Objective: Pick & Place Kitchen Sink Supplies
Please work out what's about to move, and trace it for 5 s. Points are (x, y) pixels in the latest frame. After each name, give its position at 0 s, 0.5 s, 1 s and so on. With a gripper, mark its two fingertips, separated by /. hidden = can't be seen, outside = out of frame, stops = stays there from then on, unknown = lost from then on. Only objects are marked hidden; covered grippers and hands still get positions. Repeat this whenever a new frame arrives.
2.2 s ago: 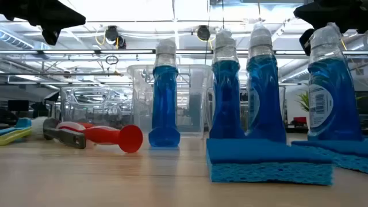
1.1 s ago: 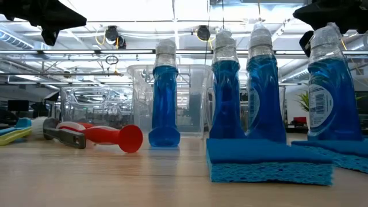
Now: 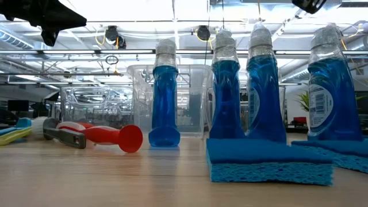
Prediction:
blue dish soap bottle: (333, 89) (333, 89) (333, 89) (333, 89) (333, 89) (333, 89) (333, 89) (333, 89) (332, 89) (329, 89) (326, 78)
robot's right gripper: outside (356, 17)/(356, 17) outside/(367, 36) (367, 14)/(353, 34) (341, 4)/(322, 30) (342, 15)/(315, 36) (336, 22)/(308, 41) (335, 31)/(306, 48) (332, 42)/(306, 55) (323, 46)/(308, 54) (320, 35)/(305, 44)

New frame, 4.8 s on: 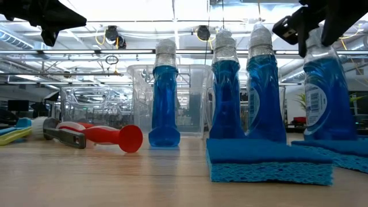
blue dish soap bottle: (328, 89) (323, 59) (318, 23) (304, 3) (250, 13) (247, 34) (244, 52) (243, 70) (242, 88) (241, 96) (242, 97)
robot's right gripper: (320, 43)/(306, 51) (319, 1)/(305, 14) outside outside outside (254, 6)/(257, 10) (240, 30)/(244, 34) (239, 57)/(244, 60) (236, 76)/(241, 78) stops

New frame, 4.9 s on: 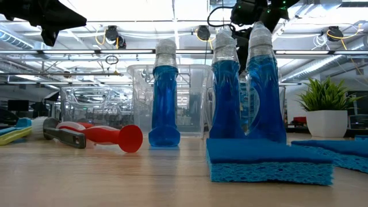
blue dish soap bottle: (241, 97) (242, 99) (244, 107) stops
robot's right gripper: (236, 76)/(240, 78) (237, 79)/(239, 80) (241, 87)/(244, 88) (242, 84)/(245, 85) (243, 63)/(247, 66) (249, 18)/(247, 28) outside outside outside outside/(264, 7) (273, 2)/(254, 27)

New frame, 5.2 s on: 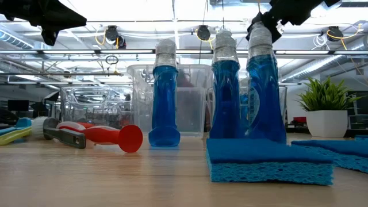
blue dish soap bottle: (264, 88) (264, 88) (264, 88) (265, 88) (266, 87) (275, 65) (268, 17) (262, 2) (258, 9) (253, 24) (254, 35)
robot's right gripper: (269, 15)/(251, 37) (268, 41)/(249, 60) (262, 38)/(243, 56) (261, 51)/(244, 67) (258, 46)/(244, 60) (260, 15)/(250, 27) outside outside outside outside/(255, 3) (252, 12)/(255, 16)

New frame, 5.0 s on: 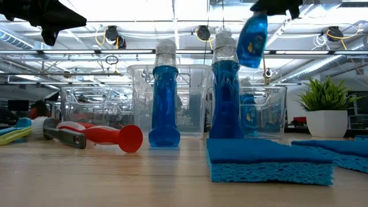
blue dish soap bottle: (254, 35) (254, 61) (253, 79) (253, 88) (253, 97) (254, 102) (255, 104) (256, 106) stops
clear plastic bin: (248, 112) (248, 112) (248, 112) (250, 112) (252, 112) (257, 112) (258, 112) stops
robot's right gripper: (252, 12)/(255, 16) (247, 40)/(250, 43) (242, 58)/(244, 60) (238, 69)/(241, 71) (242, 72)/(245, 73) (244, 79)/(248, 80) (245, 80)/(248, 80) (248, 85)/(251, 86) (248, 85)/(252, 86) (250, 67)/(255, 70) (255, 17)/(257, 26)

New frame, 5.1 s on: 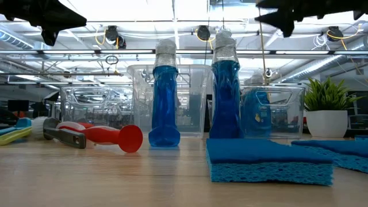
robot's right gripper: (257, 5)/(256, 17) outside outside outside outside/(242, 1) outside/(235, 8) (246, 1)/(228, 20) (243, 14)/(225, 31) (239, 37)/(219, 51) (234, 43)/(214, 57) (228, 47)/(209, 61)

